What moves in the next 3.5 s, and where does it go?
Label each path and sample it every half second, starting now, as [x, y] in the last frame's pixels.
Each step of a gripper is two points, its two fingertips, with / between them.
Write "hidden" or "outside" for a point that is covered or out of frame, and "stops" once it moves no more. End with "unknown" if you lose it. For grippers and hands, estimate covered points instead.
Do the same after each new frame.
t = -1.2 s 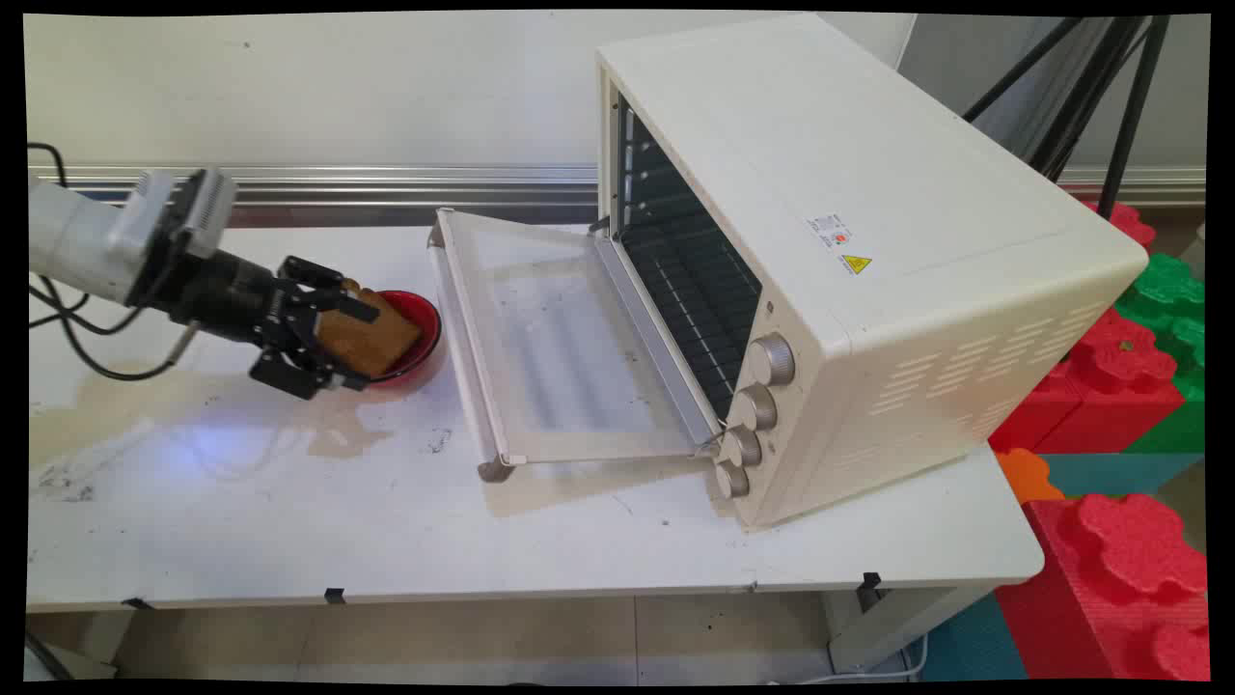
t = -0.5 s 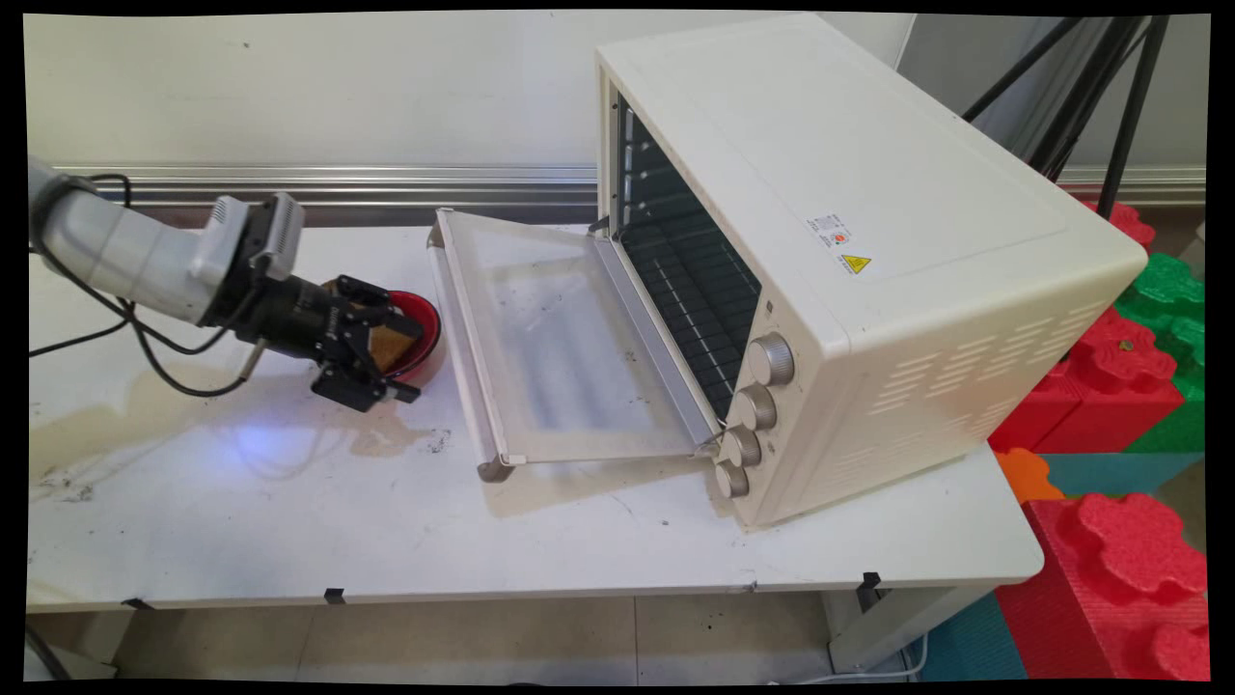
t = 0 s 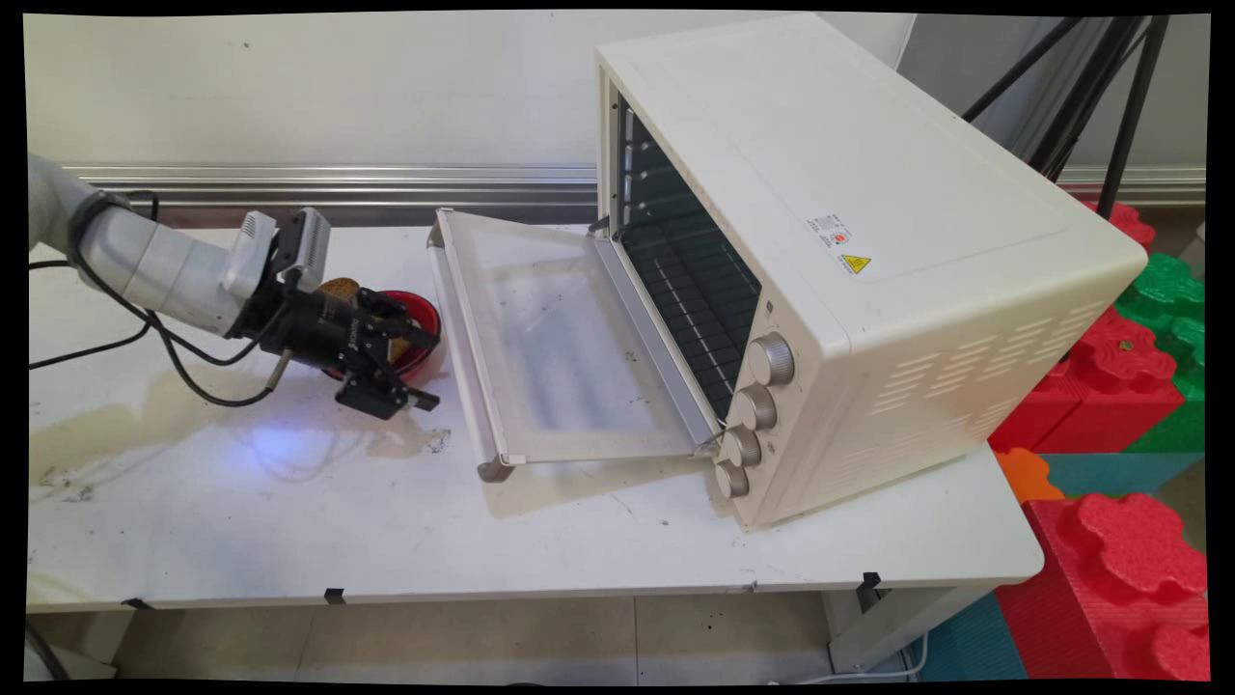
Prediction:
glass oven door with handle: [560, 338] [560, 338] [560, 338] [561, 335] [566, 326] [576, 312] [591, 294] [598, 286]
black robot gripper: [434, 342]/[434, 404] [451, 367]/[451, 388] [461, 369]/[460, 377] [470, 361]/[468, 368] [480, 339]/[478, 347] [496, 302]/[494, 310] [517, 260]/[515, 267] [529, 239]/[527, 247]

